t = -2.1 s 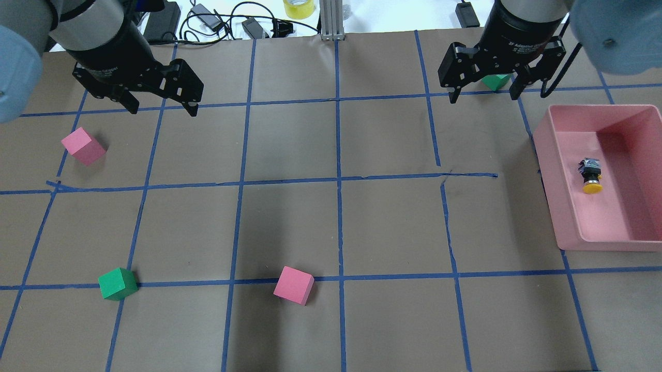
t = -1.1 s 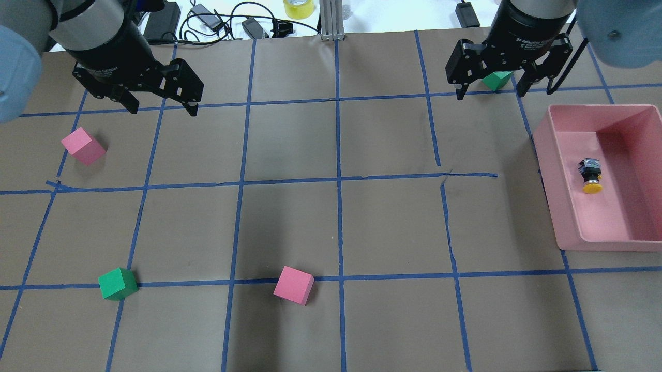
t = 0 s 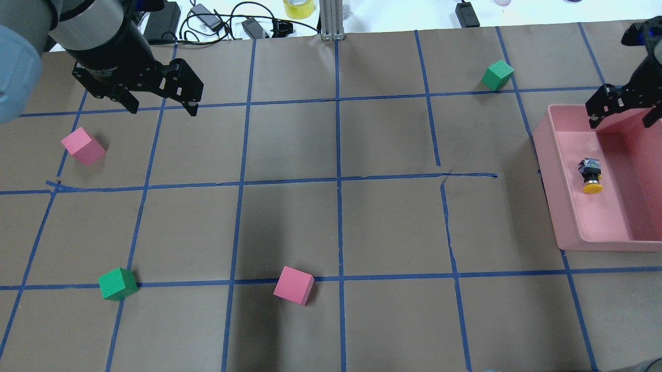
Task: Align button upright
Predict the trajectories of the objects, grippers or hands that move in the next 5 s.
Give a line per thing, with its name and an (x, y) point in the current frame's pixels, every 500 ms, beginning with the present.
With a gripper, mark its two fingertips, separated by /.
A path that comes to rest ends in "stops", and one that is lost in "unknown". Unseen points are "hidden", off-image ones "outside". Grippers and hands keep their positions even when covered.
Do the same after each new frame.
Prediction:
yellow-capped push button: (591, 176) (591, 176) (591, 176) (591, 176) (591, 176) (591, 176) (591, 176) (591, 176) (591, 176) (595, 175) (602, 167)
robot's right gripper: (593, 125)/(643, 125) (587, 151)/(630, 153) (581, 155)/(622, 156) (578, 156)/(618, 157) (574, 157)/(613, 158) (573, 160)/(612, 160) (573, 163)/(611, 163) (569, 169)/(607, 169) (571, 170)/(603, 169) (580, 167)/(598, 166) (588, 160)/(605, 158)

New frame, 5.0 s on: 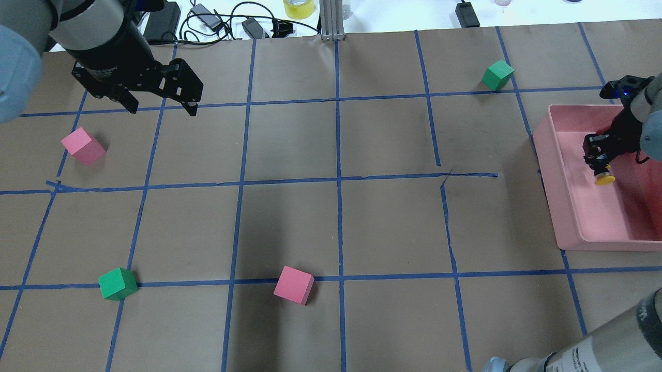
yellow-capped push button: (602, 167) (621, 136) (569, 113) (464, 115) (359, 145) (332, 169) (333, 180) (333, 183) stops
robot's right gripper: (588, 160)/(605, 158) (606, 129)/(625, 127) (559, 99)/(578, 96) (444, 102)/(462, 101) (347, 135)/(364, 135) (323, 160)/(340, 160) (325, 172)/(341, 172) (325, 176)/(341, 175) (325, 179)/(340, 178) (322, 178)/(344, 178) (340, 146)/(379, 142)

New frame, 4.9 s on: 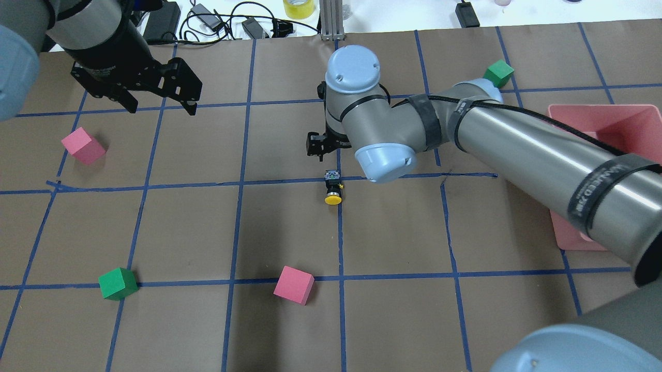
robot's left gripper: (137, 109)/(192, 110) (136, 106)/(191, 107) (167, 124)/(219, 124) (243, 151)/(288, 149) (276, 175)/(316, 171) (297, 185)/(334, 179) (311, 195)/(347, 191) (317, 198)/(347, 196) (323, 187)/(339, 187) (308, 157)/(325, 156) (320, 162)/(336, 155)
robot's right gripper: (324, 158)/(361, 154) (402, 125)/(447, 120) (449, 110)/(503, 102) (448, 86)/(502, 78) (446, 83)/(499, 75) (442, 86)/(495, 79) stops

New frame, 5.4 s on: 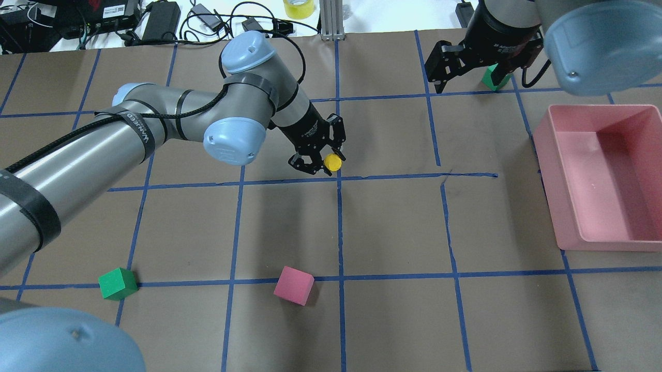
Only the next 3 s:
robot's left gripper: (330, 171)/(341, 158) (338, 171)/(346, 157) (338, 177)/(345, 162) (325, 170)/(340, 142) (282, 141)/(310, 107) (203, 121)/(251, 101) (165, 94)/(220, 92)

